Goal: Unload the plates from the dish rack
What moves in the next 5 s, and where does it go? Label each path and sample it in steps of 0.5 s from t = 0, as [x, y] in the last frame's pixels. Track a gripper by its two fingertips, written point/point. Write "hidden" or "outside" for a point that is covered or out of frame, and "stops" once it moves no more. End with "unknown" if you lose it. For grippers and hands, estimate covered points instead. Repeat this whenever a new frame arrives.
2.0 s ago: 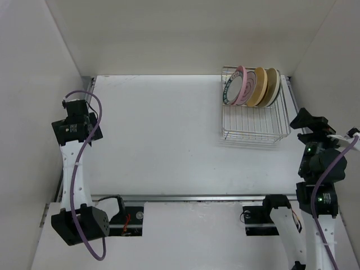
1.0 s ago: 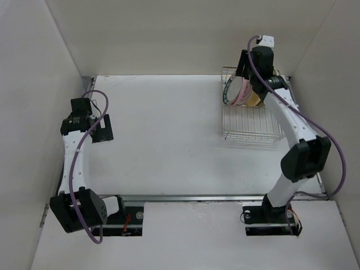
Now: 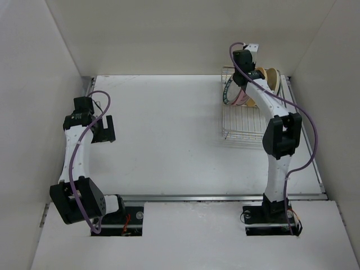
pink plate: [240, 86] [240, 84] [249, 51] [176, 105] [145, 126] [148, 126] stops
white plate with green lettered rim: [233, 88] [233, 88] [233, 88] [233, 88] [233, 88] [233, 88] [234, 87] [237, 86] [217, 70] [190, 150] [187, 155]
robot's right gripper: [247, 76]/[249, 76] [253, 73]/[254, 73] [268, 50]/[268, 50] [170, 99]/[170, 99] [161, 118]/[167, 119] [191, 82]/[203, 83] [236, 81]/[249, 83] [247, 87]/[247, 87] [230, 73]/[230, 73] [200, 142]/[200, 142] [198, 138]/[205, 135]

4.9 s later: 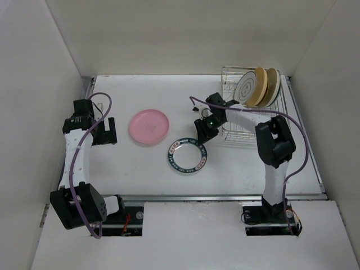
white plate with thin dark rim: [245, 88] [245, 88] [245, 88] [245, 87] [242, 84] [204, 85] [187, 153] [187, 156] stops
robot's left gripper: [91, 146]/[114, 142] [91, 146]/[114, 142] [91, 146]/[114, 142] [91, 146]/[114, 142] [92, 145]/[115, 142] [102, 145]/[123, 143] stops
robot's right gripper: [198, 145]/[202, 143] [230, 80]/[246, 80] [248, 84]/[260, 88] [251, 86]/[253, 86] [263, 74]/[263, 74] [218, 83]/[218, 83] [195, 145]/[195, 145] [196, 146]/[200, 144] [215, 98]/[226, 96] [257, 69]/[271, 74] [265, 82]/[266, 83]

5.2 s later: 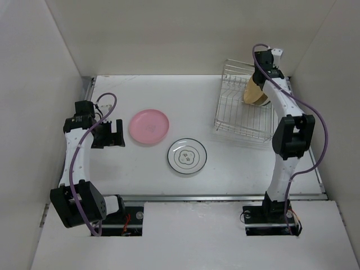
light orange plate: [255, 85] [232, 88] [175, 116] [153, 135] [148, 132] [144, 125] [148, 128] stops
robot's left gripper: [104, 147]/[125, 145] [105, 146]/[126, 145] [117, 119]/[136, 121] [130, 130]/[137, 130] [133, 133]/[134, 133] [126, 125]/[128, 124] [127, 132]/[135, 131] [125, 132]/[134, 132] [117, 119]/[133, 119] [115, 122]/[132, 122] [117, 123]/[134, 122]
robot's right gripper: [268, 83]/[269, 83] [278, 56]/[279, 56] [191, 102]/[191, 102] [166, 124]/[167, 124] [161, 123]/[166, 121] [179, 103]/[189, 101] [182, 108]/[192, 106] [206, 93]/[221, 94] [260, 67]/[266, 70] [261, 78]/[269, 81] [257, 89]/[265, 91]

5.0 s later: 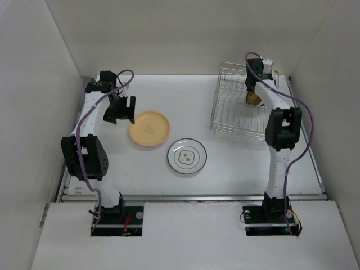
small yellow-brown patterned plate: [255, 91] [258, 90] [233, 76] [178, 108] [163, 123] [154, 123] [121, 118] [104, 127] [108, 133] stops
robot's left gripper: [117, 123]/[134, 122] [118, 123]/[135, 123] [124, 123]/[140, 123] [133, 121]/[149, 124] [149, 125]/[151, 126] [147, 128]/[149, 128] [107, 127]/[108, 126] [98, 138]/[99, 137] [102, 146]/[106, 140] [97, 147]/[105, 136] [93, 146]/[103, 136]
robot's right gripper: [257, 90]/[265, 92] [262, 90]/[263, 90] [238, 70]/[239, 70] [172, 119]/[172, 119] [166, 122]/[167, 121] [164, 124]/[165, 123] [156, 122]/[161, 119] [167, 113]/[174, 110] [226, 76]/[245, 80] [273, 64]/[288, 72] [273, 81]/[275, 81]

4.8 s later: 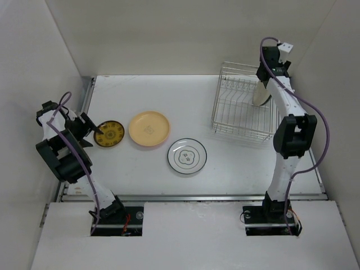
cream plate: [264, 87] [264, 85] [250, 55] [156, 121] [146, 124] [150, 125] [150, 128] stops
robot's right gripper: [268, 73]/[280, 78] [278, 84]/[279, 84] [276, 56]/[277, 56] [162, 110]/[163, 109] [157, 113]/[158, 112] [161, 116]/[164, 115] [167, 122]/[176, 119] [155, 125]/[160, 121] [158, 133]/[163, 130] [161, 114]/[172, 107] [257, 74]/[275, 81]

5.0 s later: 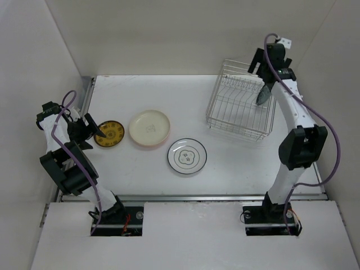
small blue patterned plate: [266, 92] [266, 92] [266, 92] [266, 92] [273, 86] [214, 62] [162, 109] [140, 132] [117, 130] [102, 133] [106, 134]
robot's left gripper: [93, 147]/[105, 136] [93, 147]/[105, 136] [93, 147]/[105, 136] [93, 147]/[105, 136] [93, 147]/[106, 136] [109, 139]/[124, 134] [121, 133]/[136, 132] [130, 136]/[132, 136] [115, 136]/[116, 135] [97, 141]/[98, 139] [99, 144]/[107, 136]
robot's right gripper: [253, 69]/[271, 75] [258, 88]/[271, 93] [265, 82]/[278, 88] [267, 87]/[278, 92] [277, 91]/[278, 91] [230, 64]/[231, 64] [154, 132]/[155, 132] [149, 130]/[149, 130] [144, 133]/[149, 128] [152, 127]/[157, 122] [153, 129]/[159, 123]

